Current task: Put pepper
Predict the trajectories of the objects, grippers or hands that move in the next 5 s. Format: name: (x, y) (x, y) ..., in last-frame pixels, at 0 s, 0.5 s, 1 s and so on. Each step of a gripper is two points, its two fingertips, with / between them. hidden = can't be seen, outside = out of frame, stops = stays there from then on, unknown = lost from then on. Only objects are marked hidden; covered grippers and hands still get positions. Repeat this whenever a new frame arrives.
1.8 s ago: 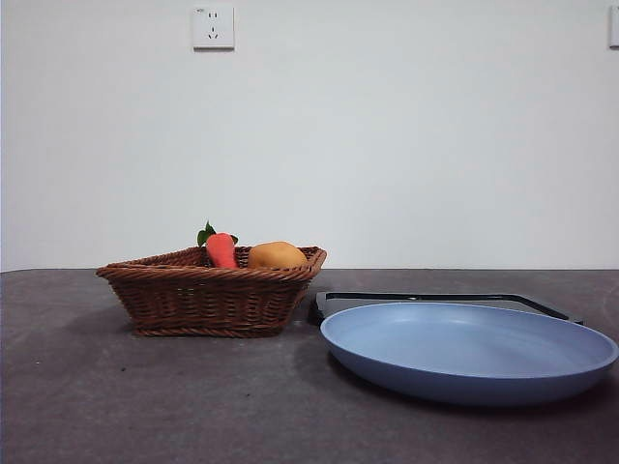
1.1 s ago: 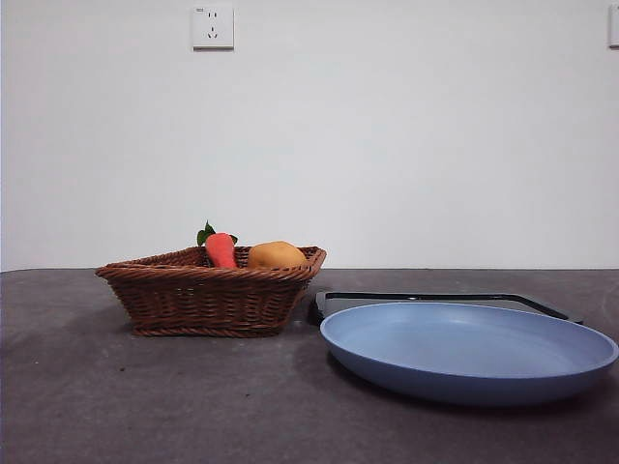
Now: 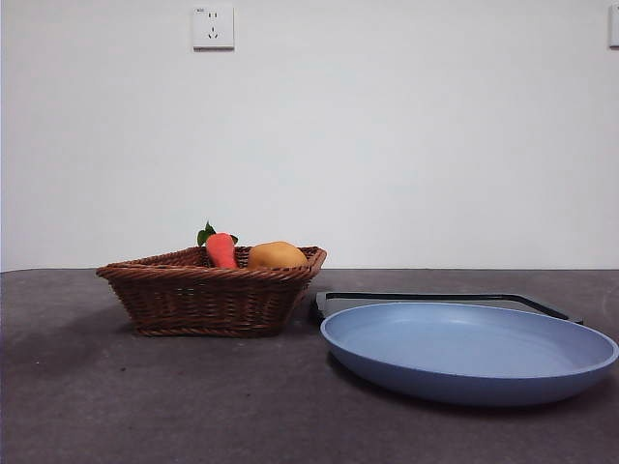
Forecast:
blue plate: (469, 352) (469, 352) (469, 352) (469, 352) (468, 350) (500, 260) (534, 157) (535, 155) (535, 155) (535, 155) (514, 182)
left gripper: outside outside outside outside outside (133, 135)/(178, 113) (188, 200)/(231, 193) (200, 284)/(240, 280) (207, 300)/(235, 298) (211, 290)/(233, 293) (238, 216)/(265, 218)
right gripper: outside outside (579, 178)/(614, 191) (543, 312)/(593, 322) (553, 336)/(577, 340) outside outside outside outside outside outside

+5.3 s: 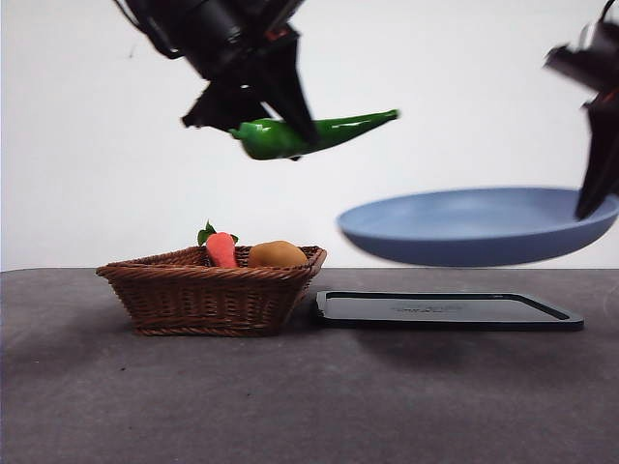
blue plate: (479, 226) (414, 230) (410, 225) (455, 232) (441, 282) (436, 295) stops
green pepper: (309, 135) (370, 209) (378, 209) (435, 219) (428, 273) (424, 286) stops
left gripper: (283, 150)/(315, 143) (335, 214)/(367, 223) (336, 201)/(374, 211) (255, 4)/(289, 22) outside outside outside outside outside outside outside
right gripper: (578, 218)/(588, 223) (515, 218)/(526, 224) (515, 214)/(527, 221) (551, 225)/(560, 233) (523, 278)/(531, 285) (510, 283)/(534, 295) outside outside outside outside outside

